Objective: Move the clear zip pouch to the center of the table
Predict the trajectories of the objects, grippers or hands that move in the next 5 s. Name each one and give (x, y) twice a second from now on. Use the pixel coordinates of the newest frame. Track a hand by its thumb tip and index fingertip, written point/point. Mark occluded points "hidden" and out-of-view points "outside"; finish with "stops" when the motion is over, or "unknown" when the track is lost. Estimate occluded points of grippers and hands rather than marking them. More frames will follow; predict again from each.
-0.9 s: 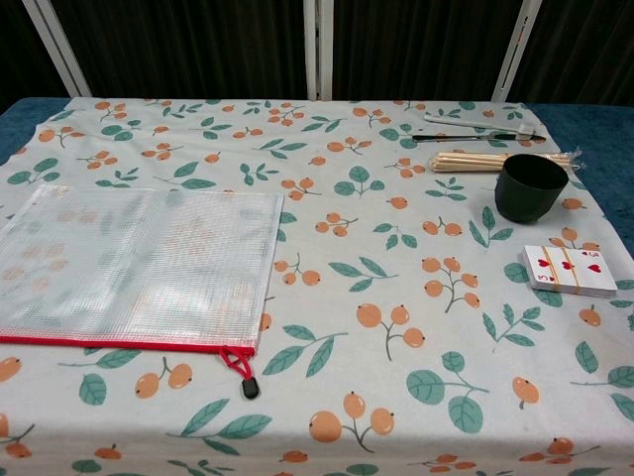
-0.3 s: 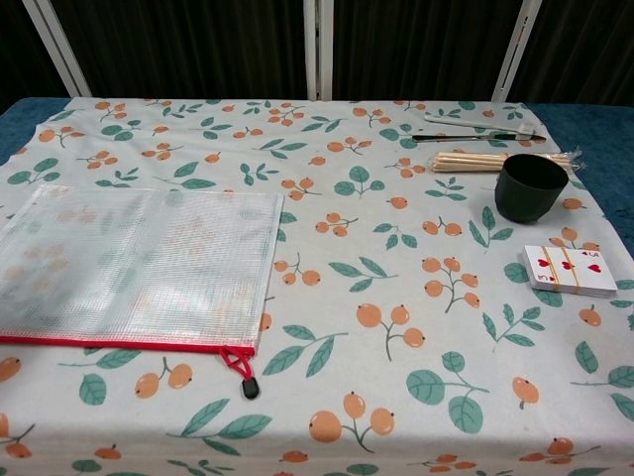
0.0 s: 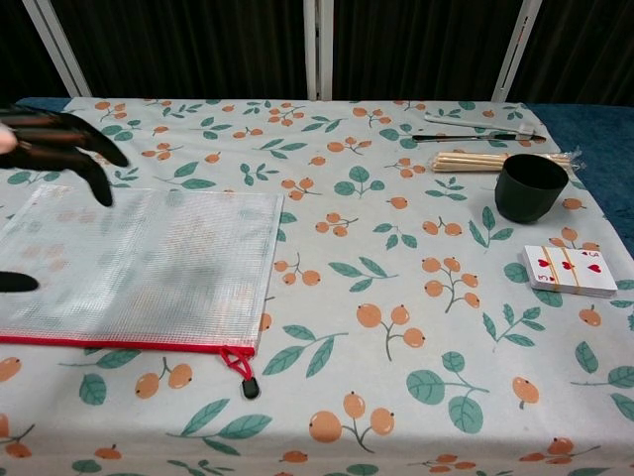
clear mesh pouch with red zipper: (129, 267) (129, 267) (129, 267) (127, 267) (127, 267) (125, 262) (117, 239) (116, 212) (115, 198) (114, 196) (130, 174)
left robot hand: (38, 285)/(108, 204) (183, 365)/(233, 327) (215, 382)/(251, 351) (233, 383)/(246, 359) (244, 375)/(243, 363) (242, 322)/(236, 313) (221, 163)/(212, 154) (179, 54)/(178, 44) (153, 2)/(156, 0) (148, 0)/(152, 0) (128, 0)/(129, 0)
right robot hand: outside outside outside outside outside outside outside (345, 76)/(312, 0) (273, 87)/(230, 21) (211, 96)/(181, 28) (172, 82)/(163, 43)

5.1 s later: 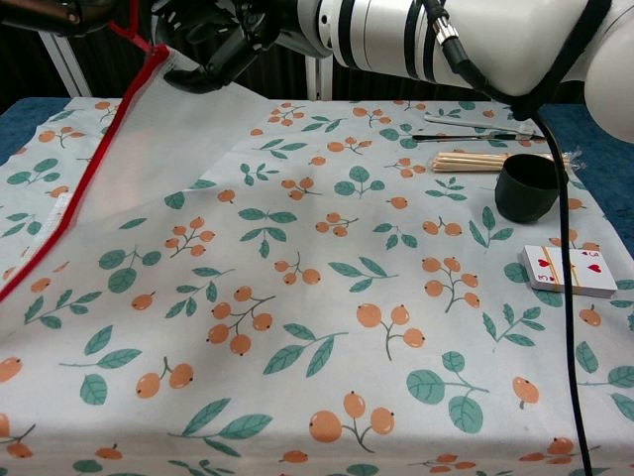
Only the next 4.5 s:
clear mesh pouch with red zipper: (135, 167) (184, 130) (197, 115) (206, 101) (238, 93) (277, 104) (276, 131) (287, 187) (293, 237) (296, 245)
left robot hand: (121, 0)/(121, 0) (85, 26)/(85, 11) (103, 56)/(99, 41) (118, 85)/(114, 68) (102, 165)/(95, 155) (74, 213)/(67, 205) (65, 227)/(52, 214) (52, 235)/(46, 193) outside outside
right robot hand: (165, 76)/(160, 48) (177, 20)/(174, 2) (181, 12)/(179, 0) (193, 0)/(190, 0) outside outside (276, 38)/(274, 20) (345, 134)/(309, 89) (479, 196)/(404, 106) (537, 143)/(479, 42)

